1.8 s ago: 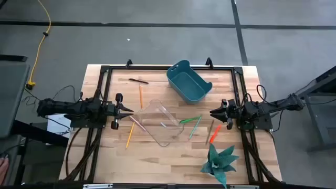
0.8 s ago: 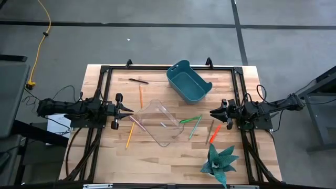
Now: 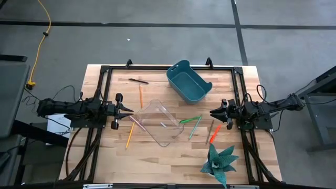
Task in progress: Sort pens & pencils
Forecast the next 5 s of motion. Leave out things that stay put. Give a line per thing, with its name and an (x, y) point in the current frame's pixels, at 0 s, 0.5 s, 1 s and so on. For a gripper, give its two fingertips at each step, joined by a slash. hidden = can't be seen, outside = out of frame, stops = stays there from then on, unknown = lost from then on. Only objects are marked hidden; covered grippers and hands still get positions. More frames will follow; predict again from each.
robot's left gripper: (134, 113)/(134, 114) (134, 113)/(134, 114) (134, 112)/(134, 114) (127, 103)/(127, 105) (118, 88)/(118, 89) (113, 83)/(113, 84) (119, 86)/(119, 88) (126, 93)/(126, 95) stops
robot's right gripper: (210, 115)/(210, 112) (210, 115)/(210, 112) (210, 115)/(210, 112) (215, 103)/(214, 101) (232, 86)/(230, 85) (220, 83)/(220, 81) (204, 87)/(205, 85) (196, 101)/(198, 99) (197, 117)/(200, 116) (203, 128)/(206, 127) (212, 128)/(214, 128)

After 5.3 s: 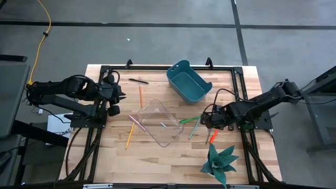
robot's right gripper: (209, 125)/(212, 126) (211, 130)/(213, 131) (215, 129)/(218, 130) (216, 127)/(219, 128) (218, 127)/(221, 128) (217, 128)/(220, 129) (218, 129)/(221, 130) (216, 128)/(219, 129) stops

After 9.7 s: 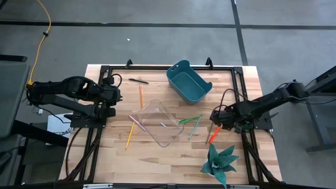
red-orange pen: (215, 133) (215, 133) (215, 134) (213, 134) (207, 125) (201, 110) (194, 95) (195, 85) (196, 84) (193, 81) (193, 81)
robot's right gripper: (219, 127)/(222, 128) (216, 129)/(219, 131) (217, 130)/(218, 130) (214, 129)/(215, 129) (205, 124)/(206, 124) (196, 108)/(196, 108) (193, 88)/(194, 88) (195, 78)/(196, 79) (195, 78)/(196, 78) (190, 76)/(191, 76) (190, 78)/(191, 78)

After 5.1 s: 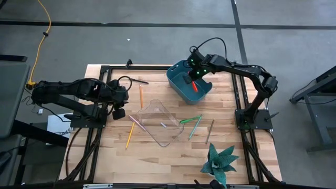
red-orange pen: (193, 82) (186, 86) (184, 88) (184, 88) (184, 88) (184, 88) (184, 88) (184, 88) hidden hidden hidden
robot's left gripper: (127, 100)/(128, 102) (127, 100)/(128, 101) (128, 93)/(128, 95) (117, 82)/(118, 84) (119, 90)/(119, 91) (118, 99)/(118, 100) (115, 105)/(114, 106) (114, 111)/(113, 113) (117, 113)/(116, 114) (123, 114)/(123, 116) (123, 116)/(123, 118)
robot's right gripper: (190, 79)/(191, 78) (189, 79)/(192, 78) (187, 78)/(189, 77) (175, 73)/(177, 71) (175, 79)/(177, 77) (175, 83)/(177, 81) (175, 83)/(177, 81) (174, 86)/(176, 84) (175, 87)/(177, 84) (175, 91)/(177, 88) (175, 92)/(177, 89)

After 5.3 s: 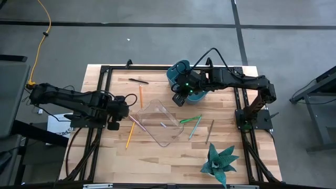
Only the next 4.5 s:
clear plastic container: (160, 123) (160, 123) (160, 123) (160, 123) (160, 123) (164, 124) (168, 126) stops
robot's left gripper: (125, 116)/(124, 118) (127, 117)/(126, 118) (131, 117)/(131, 119) (131, 118)/(131, 120) (135, 118)/(135, 120) (140, 119)/(139, 120) (145, 119)/(144, 121) (134, 119)/(134, 121) stops

